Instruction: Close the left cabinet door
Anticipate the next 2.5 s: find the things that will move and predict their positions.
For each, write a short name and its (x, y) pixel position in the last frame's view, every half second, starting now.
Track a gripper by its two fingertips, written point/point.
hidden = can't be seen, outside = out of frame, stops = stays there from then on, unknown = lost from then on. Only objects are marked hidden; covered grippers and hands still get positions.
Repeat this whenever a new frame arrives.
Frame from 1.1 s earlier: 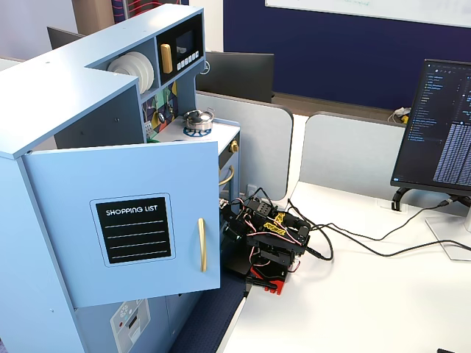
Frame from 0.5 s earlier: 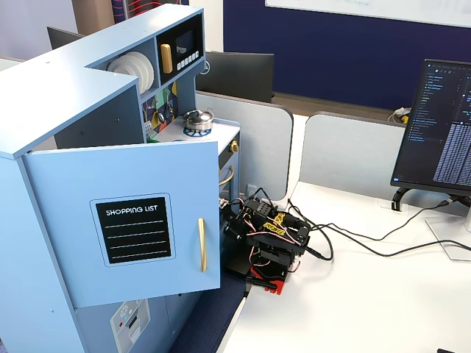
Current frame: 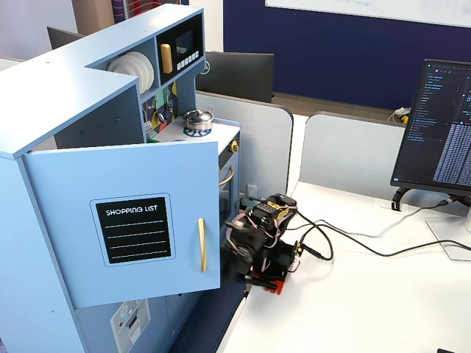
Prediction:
blue cabinet door with shopping list: (130, 221) (130, 221) (130, 221) (128, 213) (114, 204) (100, 195)
black robot gripper: (209, 283)/(220, 288) (249, 308)/(261, 310) (233, 327)/(245, 332) (194, 310)/(205, 318) (198, 271)/(206, 273) (202, 231)/(207, 227)

